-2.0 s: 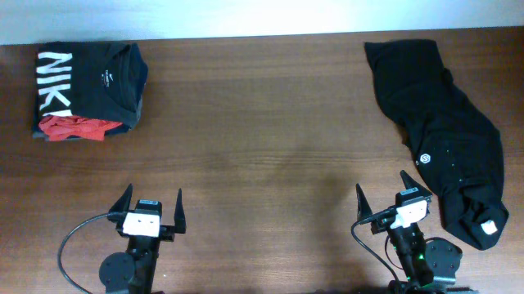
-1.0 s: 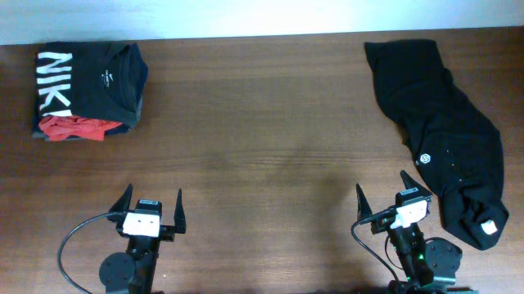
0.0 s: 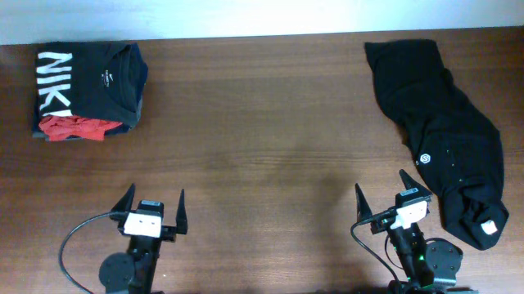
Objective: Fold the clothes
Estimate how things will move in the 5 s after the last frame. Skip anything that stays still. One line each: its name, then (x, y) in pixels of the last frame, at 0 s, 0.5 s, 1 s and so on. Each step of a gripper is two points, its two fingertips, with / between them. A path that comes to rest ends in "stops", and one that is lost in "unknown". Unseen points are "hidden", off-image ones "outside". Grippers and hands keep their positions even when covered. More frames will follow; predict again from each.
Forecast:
black t-shirt: (442, 135) (442, 135) (442, 135) (431, 133) (408, 128) (385, 123) (366, 123) (353, 128) (339, 133) stops
robot's left gripper: (136, 185)/(181, 191) (132, 165)/(181, 176) (144, 127)/(184, 134) (188, 112)/(221, 120) (195, 109)/(227, 119) (176, 101)/(211, 107) (93, 109)/(128, 99) (91, 109)/(123, 98) (169, 109)/(200, 120) (272, 145)/(292, 178) (293, 162)/(312, 188)
robot's right gripper: (358, 184)/(400, 171) (369, 168)/(416, 153) (373, 118)/(414, 110) (417, 128)/(443, 141) (422, 140)/(441, 150) (400, 136)/(400, 136) (312, 74)/(312, 74) (331, 66)/(332, 65) (376, 70)/(402, 71) (386, 70)/(412, 73) (386, 71)/(412, 74)

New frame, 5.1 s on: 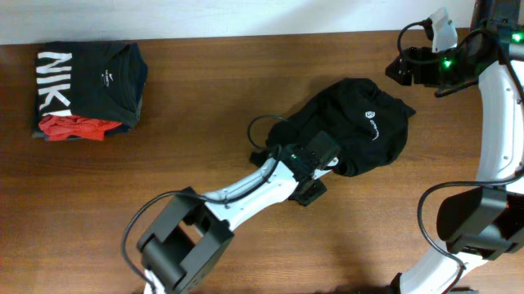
black t-shirt: (337, 134) (337, 134) (337, 134) (337, 134) (337, 134) (333, 123) (305, 114) (281, 106) (280, 105) (278, 104) (273, 98)
robot's left gripper: (291, 165)/(309, 189) (282, 178)/(293, 195) (298, 189)/(311, 216) (288, 178)/(298, 200) (289, 179)/(289, 179) (243, 68)/(243, 68) (216, 28)/(216, 28) (205, 13)/(205, 13) (202, 21)/(202, 21) (202, 24)/(202, 24) (187, 23)/(187, 23)
robot's right gripper: (387, 72)/(413, 75) (389, 73)/(417, 76) (390, 75)/(417, 77) (389, 76)/(417, 79) (389, 77)/(417, 80) (380, 93)/(405, 96) (321, 118)/(341, 113) (274, 130)/(293, 123) (251, 142)/(272, 136) (262, 136)/(277, 136) (282, 137)/(282, 137)

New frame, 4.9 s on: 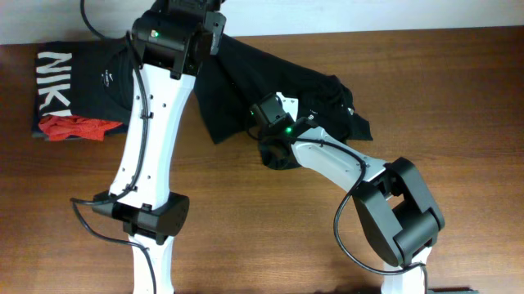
black t-shirt: (274, 100) (266, 90) (305, 119) (301, 143) (290, 134) stops
robot's left gripper: (188, 23)/(188, 23) (166, 22)/(166, 22) (140, 15)/(140, 15) (117, 61)/(117, 61) (174, 52)/(174, 52) (200, 51)/(204, 52) (160, 58)/(199, 65) (166, 64)/(205, 71) (168, 67)/(205, 73) (168, 69)/(204, 75) (156, 71)/(194, 76)
robot's right gripper: (279, 134)/(279, 134) (353, 93)/(353, 93) (464, 84)/(464, 84) (477, 99)/(477, 99) (382, 64)/(382, 64) (341, 37)/(345, 37) (355, 52)/(385, 55) (346, 84)/(363, 87) (358, 85)/(358, 85) (392, 40)/(392, 40) (391, 56)/(428, 69)

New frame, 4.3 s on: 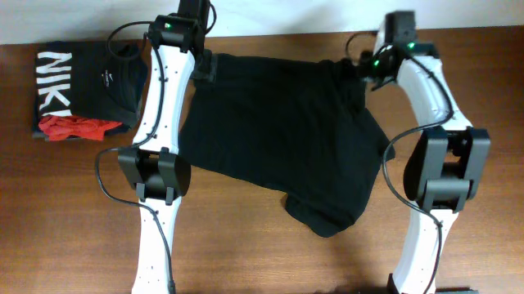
black t-shirt: (287, 133) (288, 133) (288, 132) (289, 131) (289, 131) (289, 131) (279, 134) (266, 137) (259, 139) stops
robot's left gripper: (168, 68)/(204, 74) (167, 70)/(203, 76) (162, 56)/(203, 61) (154, 67)/(196, 74) (162, 120)/(192, 119) (173, 152)/(197, 149) (179, 156)/(181, 156) (157, 184)/(158, 184) (138, 178)/(143, 177) (130, 178)/(146, 172) (130, 177)/(146, 172)
robot's right gripper: (370, 66)/(370, 66) (386, 44)/(421, 53) (388, 63)/(425, 75) (390, 115)/(437, 122) (359, 155)/(399, 162) (356, 159)/(395, 167) (356, 159)/(395, 166) (358, 156)/(397, 163) (353, 146)/(389, 153) (354, 154)/(383, 162) (361, 166)/(371, 170)

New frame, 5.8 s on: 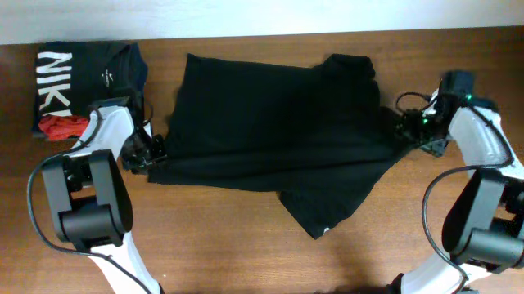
black t-shirt: (282, 132) (283, 132) (283, 132) (283, 133) (284, 134) (280, 129) (277, 132) (270, 127) (280, 125) (288, 124) (288, 124)
robot's left gripper: (149, 172)/(163, 167) (150, 170)/(164, 165) (149, 175)/(163, 170) (149, 172)/(163, 167) (151, 172)/(162, 168) (141, 168)/(141, 168) (136, 171)/(136, 171) (134, 153)/(134, 153) (159, 124)/(159, 124) (149, 117)/(174, 111) (138, 86)/(175, 81)
robot's right gripper: (396, 134)/(419, 146) (382, 128)/(408, 140) (336, 175)/(364, 178) (312, 227)/(337, 227) (324, 229)/(329, 230) (366, 205)/(366, 205) (386, 198)/(387, 198) (376, 159)/(376, 159) (386, 137)/(387, 137) (373, 142)/(380, 144) (374, 83)/(408, 87)

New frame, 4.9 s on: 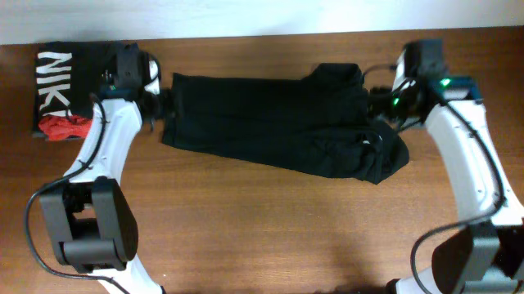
black t-shirt: (288, 124) (288, 124) (288, 124) (288, 124) (288, 124) (288, 124) (286, 123) (288, 126) (292, 134) (296, 142) (300, 143)
robot's left gripper: (144, 107)/(179, 101) (150, 58)/(184, 55) (173, 70)/(199, 68) (184, 75)/(188, 75) (186, 85)/(186, 85) (186, 85)/(186, 85) (179, 80)/(180, 80) (167, 73)/(168, 73) (165, 99)/(166, 99) (178, 116)/(178, 116) (162, 126)/(187, 126)
robot's right gripper: (370, 103)/(402, 108) (367, 78)/(401, 79) (365, 82)/(399, 83) (367, 75)/(397, 77) (352, 66)/(376, 68) (349, 77)/(362, 82) (358, 79)/(359, 79) (382, 76)/(382, 76) (383, 95)/(383, 95) (372, 143)/(373, 143) (359, 144)/(384, 149)

